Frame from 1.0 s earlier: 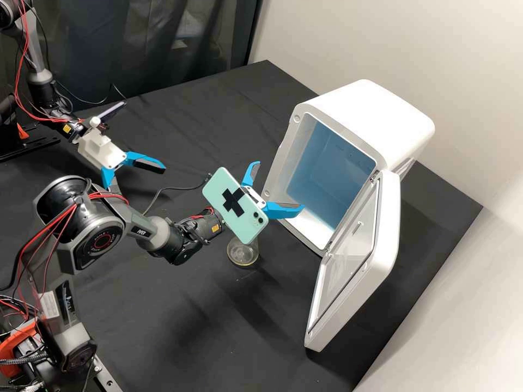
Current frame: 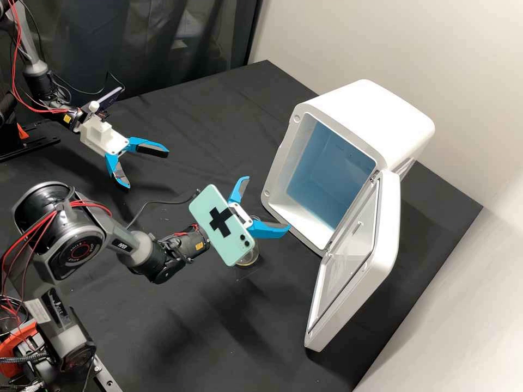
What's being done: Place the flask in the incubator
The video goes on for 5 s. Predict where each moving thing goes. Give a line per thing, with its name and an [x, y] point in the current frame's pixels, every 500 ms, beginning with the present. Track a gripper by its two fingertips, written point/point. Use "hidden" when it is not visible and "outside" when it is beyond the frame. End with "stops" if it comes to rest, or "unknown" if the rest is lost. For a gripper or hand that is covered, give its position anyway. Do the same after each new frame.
clear glass flask: [246, 243] [246, 243] [246, 242] [247, 242] [247, 241] [248, 241] [247, 240] [254, 235] [275, 224] [295, 214] [310, 207]
robot's left gripper: [125, 184]/[164, 150] [125, 184]/[164, 150] [125, 183]/[164, 148] [125, 182]/[164, 149] [126, 182]/[164, 148] [125, 183]/[164, 149] [121, 190]/[162, 157] [121, 193]/[163, 161] [126, 194]/[166, 161] [129, 198]/[169, 164] [130, 199]/[169, 164]
robot's right gripper: [262, 220] [253, 250] [258, 249] [253, 241] [254, 243] [260, 242] [295, 225] [319, 220] [337, 197] [327, 182] [321, 191]

